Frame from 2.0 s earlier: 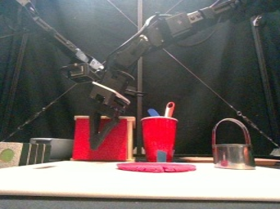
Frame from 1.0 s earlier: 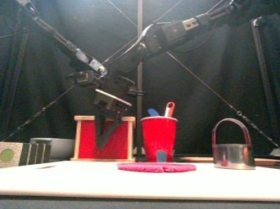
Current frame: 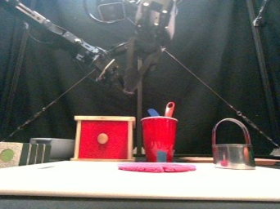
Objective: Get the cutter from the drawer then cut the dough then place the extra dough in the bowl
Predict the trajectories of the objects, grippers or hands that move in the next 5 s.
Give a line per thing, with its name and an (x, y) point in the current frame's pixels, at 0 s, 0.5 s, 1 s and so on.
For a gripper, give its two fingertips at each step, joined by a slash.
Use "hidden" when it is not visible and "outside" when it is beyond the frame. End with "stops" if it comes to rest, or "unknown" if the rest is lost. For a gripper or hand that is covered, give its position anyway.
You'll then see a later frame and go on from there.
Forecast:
round metal cutter with handle: (233, 147) (233, 147) (233, 147) (233, 147) (223, 145) (197, 139) (172, 133) (160, 134) (156, 140) stops
robot's left gripper: (129, 91)/(130, 91) (127, 60)/(127, 58) (114, 48)/(114, 45) (107, 50)/(106, 47) (104, 55)/(103, 52) (101, 58)/(101, 56) (87, 61)/(86, 58) (79, 64)/(78, 61) stops
robot's right gripper: (130, 82)/(130, 82) (193, 82)/(193, 83) (238, 79)/(228, 90) (230, 103)/(218, 114) (228, 120)/(217, 127) (221, 117)/(218, 119) (175, 106)/(174, 109) (154, 111)/(154, 114) (153, 117)/(153, 119) (146, 110)/(148, 118) (139, 73)/(140, 87)

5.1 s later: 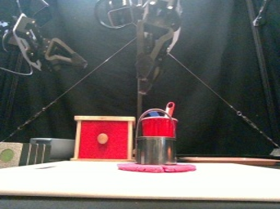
robot's left gripper: (80, 63)/(79, 61) (87, 53)/(86, 50) (109, 71)/(108, 62) (118, 91)/(114, 75) (120, 101)/(116, 87) (122, 104)/(119, 94) (123, 103)/(121, 93) (124, 104)/(122, 95) (124, 104)/(122, 95) (125, 108)/(124, 100) (127, 120)/(125, 113)
robot's right gripper: (142, 69)/(143, 85) (198, 55)/(184, 77) (212, 52)/(196, 75) (206, 71)/(189, 92) (194, 76)/(178, 97) (191, 85)/(177, 106) (179, 88)/(168, 109) (166, 88)/(161, 109) (164, 102)/(160, 121) (172, 107)/(166, 126) (168, 102)/(162, 122)

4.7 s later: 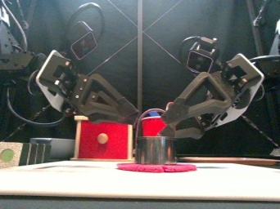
robot's left gripper: (124, 112)/(123, 104) (129, 119)/(127, 112) (129, 120)/(128, 113) (130, 121)/(128, 114) (132, 119)/(130, 112) (135, 120)/(133, 113) (133, 125)/(131, 122) (132, 126)/(129, 123) (129, 132)/(127, 130) (127, 145)/(123, 144) (125, 151)/(121, 151)
robot's right gripper: (172, 105)/(166, 125) (170, 103)/(163, 124) (176, 99)/(168, 121) (178, 95)/(169, 118) (179, 107)/(174, 119) (178, 115)/(173, 126) (176, 117)/(172, 127) (176, 123)/(173, 130) (179, 128)/(176, 133) (181, 132)/(177, 137) (181, 135)/(178, 140)

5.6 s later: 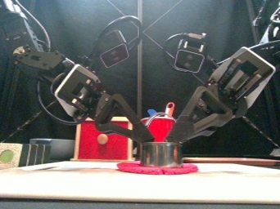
round metal cutter with handle: (161, 144) (162, 144) (162, 144) (162, 144) (163, 144) (163, 144) (172, 144) (170, 143) (167, 143) (165, 143) (164, 143)
flat pink dough: (157, 168) (158, 168) (158, 168) (159, 169) (159, 169) (160, 169) (166, 169) (164, 169) (162, 169) (159, 168) (159, 168)
robot's left gripper: (125, 153)/(120, 153) (123, 155)/(118, 155) (123, 156)/(118, 156) (123, 156)/(118, 156) (122, 158)/(117, 158) (124, 156)/(118, 156) (128, 152)/(120, 151) (132, 130)/(124, 126) (148, 106)/(143, 101) (134, 94)/(127, 88) (124, 120)/(119, 119)
robot's right gripper: (180, 136)/(177, 140) (180, 136)/(177, 141) (180, 137)/(177, 141) (180, 137)/(176, 141) (179, 137)/(176, 141) (179, 137)/(176, 141) (172, 130)/(167, 143) (169, 112)/(164, 128) (170, 109)/(165, 126) (166, 105)/(161, 122) (163, 84)/(159, 105)

